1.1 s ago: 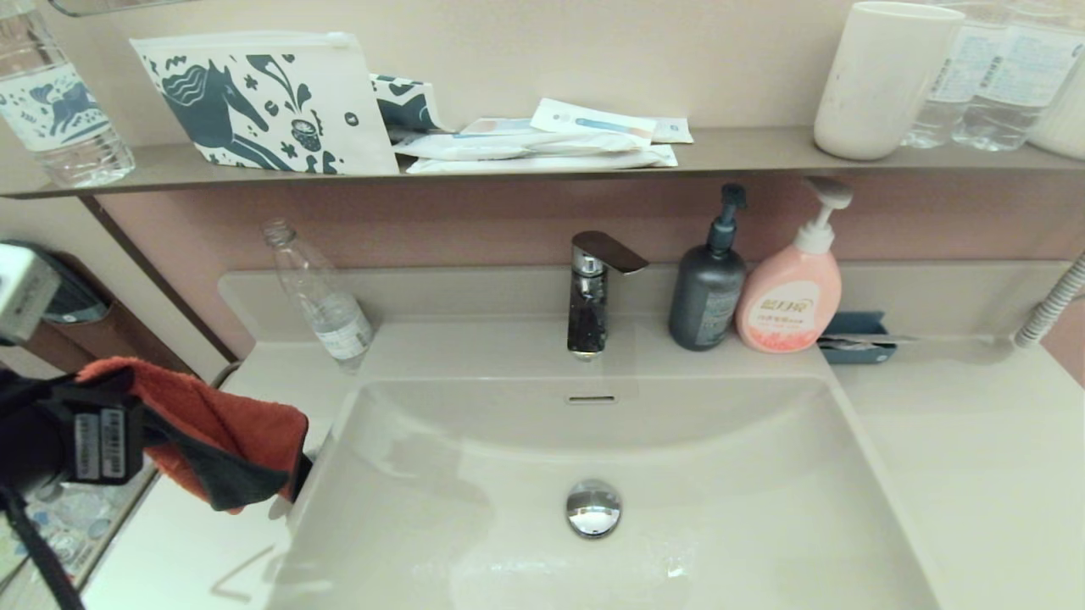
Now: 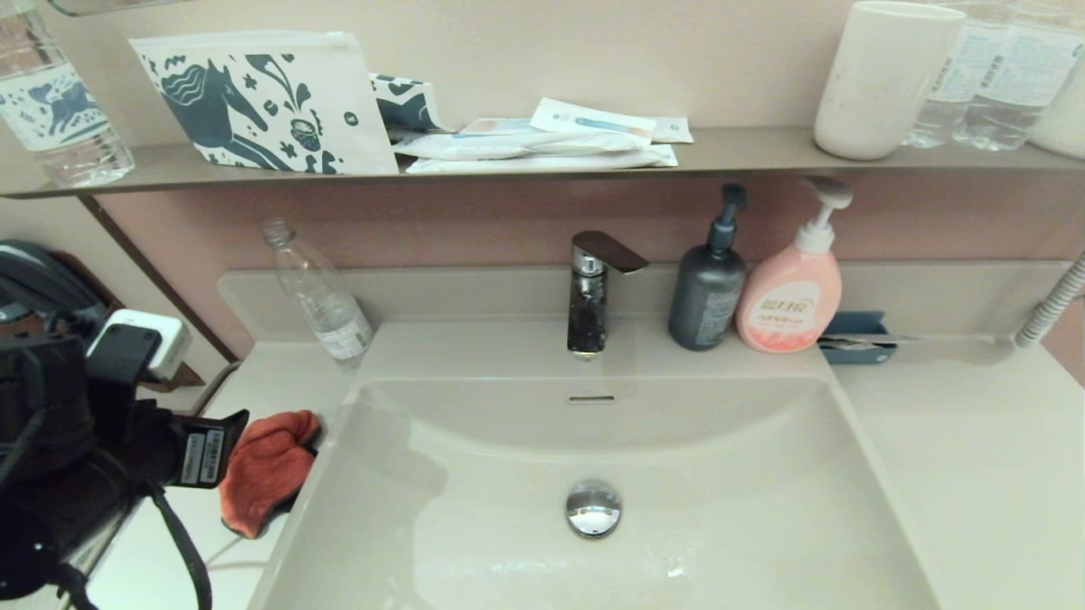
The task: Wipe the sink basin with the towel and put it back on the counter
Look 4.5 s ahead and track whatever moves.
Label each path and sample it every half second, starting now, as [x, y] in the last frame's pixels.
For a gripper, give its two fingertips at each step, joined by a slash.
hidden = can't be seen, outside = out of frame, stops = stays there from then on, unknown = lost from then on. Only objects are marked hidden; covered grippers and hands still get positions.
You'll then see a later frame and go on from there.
robot's left gripper: [152, 406]/[238, 418] [182, 424]/[184, 424] [112, 475]/[114, 475] [5, 567]/[8, 567] outside outside outside outside outside outside

